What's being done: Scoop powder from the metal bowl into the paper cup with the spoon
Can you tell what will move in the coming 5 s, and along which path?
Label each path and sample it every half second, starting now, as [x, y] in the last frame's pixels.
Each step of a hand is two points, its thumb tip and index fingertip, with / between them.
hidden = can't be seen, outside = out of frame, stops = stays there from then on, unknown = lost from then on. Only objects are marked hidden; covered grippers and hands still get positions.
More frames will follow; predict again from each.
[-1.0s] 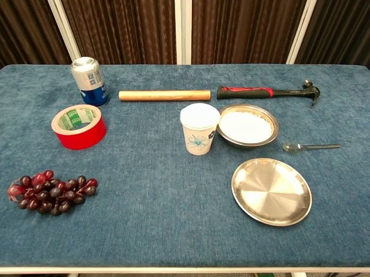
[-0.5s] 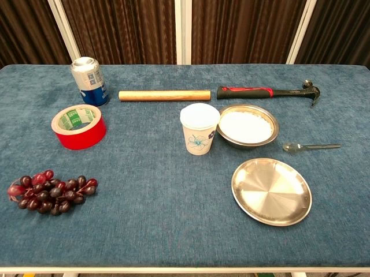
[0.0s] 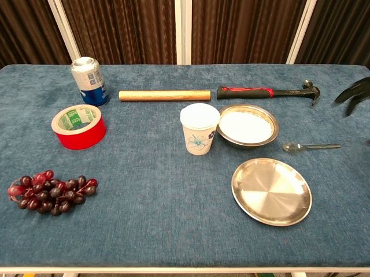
clear plastic spoon: [310, 148] [310, 148] [310, 148] [310, 148] [310, 146] [315, 122] [275, 114] [257, 119] [254, 119] [261, 118] [257, 100]
white robot hand with black fingers: [368, 142]/[347, 114] [327, 150]/[323, 133] [322, 151]/[324, 141] [319, 154]/[323, 145] [320, 152]/[326, 145] [327, 125]/[332, 119] [288, 113]/[291, 106] [269, 115]/[268, 109] [264, 117]/[264, 111] [274, 117]/[280, 110] [269, 102]/[273, 95]

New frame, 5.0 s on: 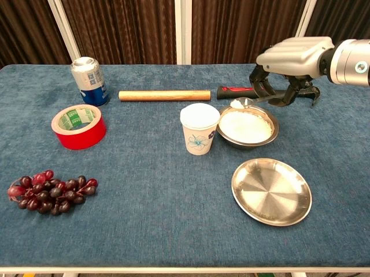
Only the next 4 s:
clear plastic spoon: [257, 100] [229, 95] [210, 97] [200, 95] [206, 90] [219, 89] [236, 89] [288, 145] [269, 185]
white robot hand with black fingers: [269, 102]/[273, 95] [241, 93]/[245, 85] [219, 89]/[220, 81] [206, 84]/[204, 77] [210, 80]/[208, 73] [226, 82]/[226, 74] [252, 84]/[253, 75] [299, 147]/[303, 138] [286, 184]/[278, 170]

